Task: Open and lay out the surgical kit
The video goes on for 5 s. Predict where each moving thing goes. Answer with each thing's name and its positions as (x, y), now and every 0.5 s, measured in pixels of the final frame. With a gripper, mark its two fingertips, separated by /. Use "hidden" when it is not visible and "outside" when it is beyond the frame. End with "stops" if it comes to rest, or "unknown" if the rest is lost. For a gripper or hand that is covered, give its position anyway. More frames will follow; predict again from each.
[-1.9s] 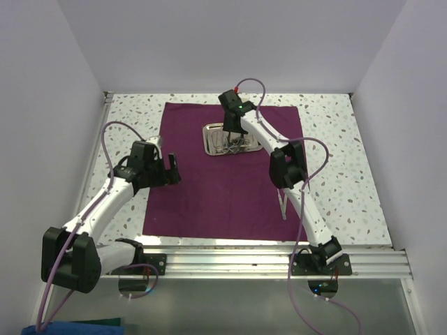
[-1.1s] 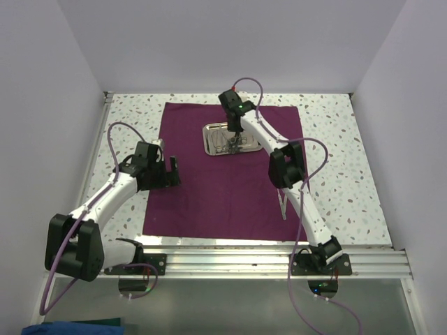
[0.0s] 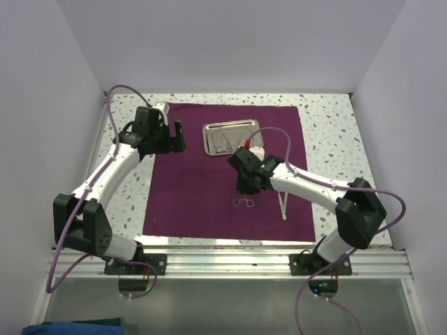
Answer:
ring-handled forceps: (243, 193) (241, 197) (238, 202) stops
robot's left gripper: (163, 149)/(185, 147) (156, 162)/(180, 161) (154, 166)/(178, 164) (169, 135)/(191, 132) (232, 113)/(253, 114) (237, 136)/(257, 139) (232, 143)/(251, 146) (235, 144)/(241, 145) (238, 145)/(238, 145) (236, 144)/(236, 144) (243, 148)/(243, 148)
robot's right gripper: (242, 191)/(242, 191) (237, 195)/(237, 195) (226, 197)/(249, 201) (249, 164)/(275, 169) (284, 183)/(312, 188) (291, 183)/(321, 185) (293, 182)/(323, 183) (295, 183)/(325, 183) (296, 184)/(326, 185) (292, 183)/(323, 183) (303, 164)/(335, 169)

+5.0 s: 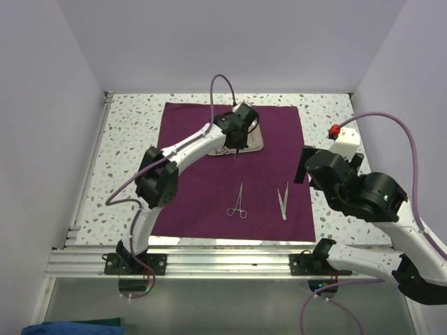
flat scalpel handle: (237, 147) (278, 190) (280, 200) (284, 208) stops
steel tweezers: hidden (214, 140) (214, 140) (214, 140) (214, 140) (214, 140) (214, 140) (214, 139) (212, 136) (203, 139) (183, 191)
robot's left gripper: (240, 147)/(240, 147) (281, 185)/(281, 185) (280, 200)/(285, 201) (272, 177)/(290, 181) (216, 122)/(231, 124) (209, 126)/(220, 128) (211, 137)/(220, 139) (214, 137)/(214, 137) (217, 129)/(217, 129) (203, 132)/(203, 132) (187, 185)/(187, 185)
robot's right gripper: (302, 166)/(333, 171) (312, 151)/(344, 160) (318, 161)/(348, 172) (317, 163)/(347, 174) (312, 161)/(343, 170) (303, 159)/(335, 167) (299, 157)/(331, 164) (301, 156)/(332, 164) (297, 156)/(328, 163) (287, 156)/(318, 161) (266, 164)/(295, 165)

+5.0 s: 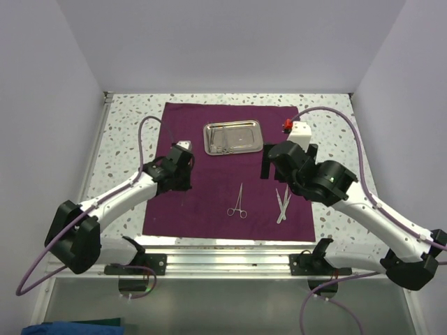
thin steel tweezers: (211, 140) (211, 140) (211, 140) (211, 140) (211, 140) (211, 140) (211, 140) (212, 136) (205, 142) (209, 151) (220, 137)
steel tweezers: (212, 139) (212, 139) (212, 139) (212, 139) (212, 139) (212, 139) (212, 139) (212, 135) (204, 137) (212, 146) (231, 133)
robot's left gripper: (187, 185)/(187, 185) (185, 184)/(197, 184) (217, 122)/(228, 124) (209, 116)/(220, 116) (208, 124)/(218, 125) (207, 128)/(217, 128) (212, 127)/(212, 127) (214, 124)/(214, 124) (208, 125)/(208, 125) (213, 138)/(213, 138) (223, 121)/(223, 121)
robot's right gripper: (266, 164)/(295, 165) (269, 165)/(299, 165) (286, 167)/(316, 169) (302, 166)/(334, 171) (297, 165)/(329, 168) (297, 165)/(329, 167) (298, 164)/(329, 167) (298, 164)/(329, 167) (297, 169)/(328, 173) (281, 176)/(311, 176) (292, 179)/(322, 180)

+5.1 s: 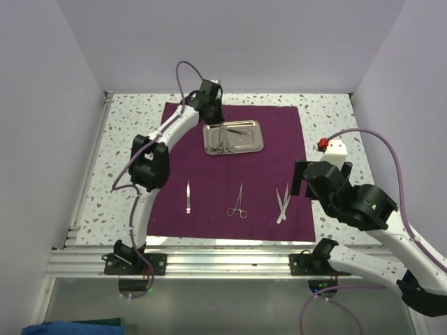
steel tray: (233, 137) (233, 137) (233, 137) (233, 137) (233, 137) (233, 137) (233, 137) (234, 138) (236, 143) stops
thin steel tweezers: (221, 135) (200, 163) (184, 198) stops
steel tweezers: (234, 131) (234, 131) (234, 131) (234, 131) (234, 131) (234, 131) (234, 131) (234, 133) (228, 133) (211, 123) (189, 181)
steel scissors: (224, 141) (224, 141) (224, 141) (224, 141) (224, 141) (224, 141) (224, 141) (225, 142) (227, 147) stops
steel scissors: (226, 140) (227, 140) (227, 140) (227, 140) (227, 140) (227, 140) (227, 140) (228, 141) (231, 146) (233, 149) (233, 149)
robot's left gripper: (222, 123)/(222, 123) (193, 153)/(193, 153) (179, 186)/(188, 186) (199, 136)/(214, 137) (229, 124)/(241, 130) (236, 122)/(246, 130) (235, 127)/(244, 134) (235, 130)/(237, 132) (242, 138)/(242, 138) (220, 109)/(220, 109) (187, 182)/(187, 182)
robot's right gripper: (295, 179)/(325, 180) (288, 180)/(318, 180) (278, 180)/(307, 179) (288, 185)/(317, 186) (299, 183)/(329, 188) (290, 181)/(320, 184) (290, 181)/(320, 183) (291, 181)/(321, 183) (290, 181)/(320, 183) (284, 182)/(313, 183) (263, 160)/(291, 158)

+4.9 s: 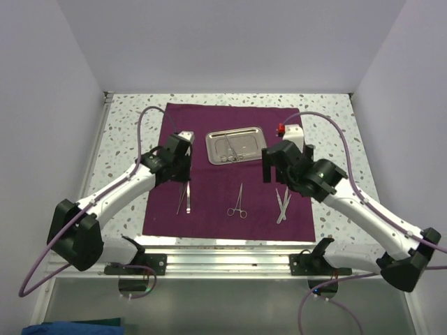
steel tray: (237, 146) (237, 146) (237, 146) (237, 146) (235, 140) (235, 136) (235, 133) stops
steel tweezers: (189, 176) (191, 201) (200, 207) stops
steel scissors: (228, 149) (228, 149) (228, 149) (228, 149) (228, 143) (228, 140) (228, 137) stops
steel scissors: (233, 149) (233, 149) (233, 149) (233, 149) (232, 143) (233, 139) (233, 136) stops
robot's left gripper: (188, 177)/(188, 177) (176, 191)/(192, 192) (173, 190)/(192, 190) (172, 192)/(191, 193) (170, 194)/(189, 196) (173, 191)/(191, 195) (174, 189)/(193, 191) (173, 189)/(192, 191) (172, 190)/(191, 192) stops
robot's right gripper: (270, 170)/(298, 168) (239, 130)/(265, 129) (223, 140)/(243, 138) (219, 139)/(238, 138) (218, 125)/(236, 127) (221, 116)/(238, 121) (227, 119)/(244, 121) (220, 141)/(236, 139) (225, 142)/(239, 140) (229, 142)/(233, 142) (231, 142)/(236, 141)

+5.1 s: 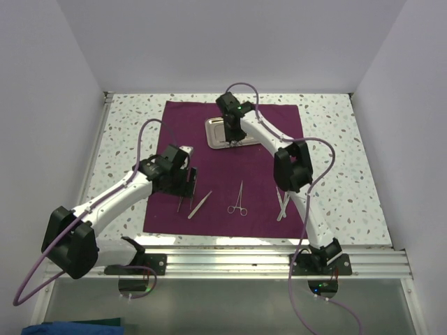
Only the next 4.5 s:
steel scissors: (228, 135) (216, 133) (198, 139) (198, 139) (197, 139) (196, 142) (196, 148) stops
steel scissors: (233, 135) (234, 138) (228, 142) (228, 142) (227, 142) (229, 143) (237, 151) (247, 184) (247, 199) (245, 201)
robot's left gripper: (174, 191)/(192, 194) (176, 189)/(194, 192) (177, 188)/(194, 191) (176, 189)/(193, 192) (175, 192)/(192, 195) (177, 193)/(194, 196) (180, 178)/(199, 182) (190, 159)/(209, 162) (190, 151)/(209, 149) (187, 154)/(205, 150)
robot's right gripper: (232, 141)/(237, 140) (241, 124)/(241, 124) (228, 130)/(242, 130) (220, 137)/(234, 138) (221, 140)/(229, 141) (222, 137)/(222, 137) (235, 147)/(235, 147) (246, 187)/(246, 187) (234, 196)/(254, 196) (250, 199)/(272, 197)

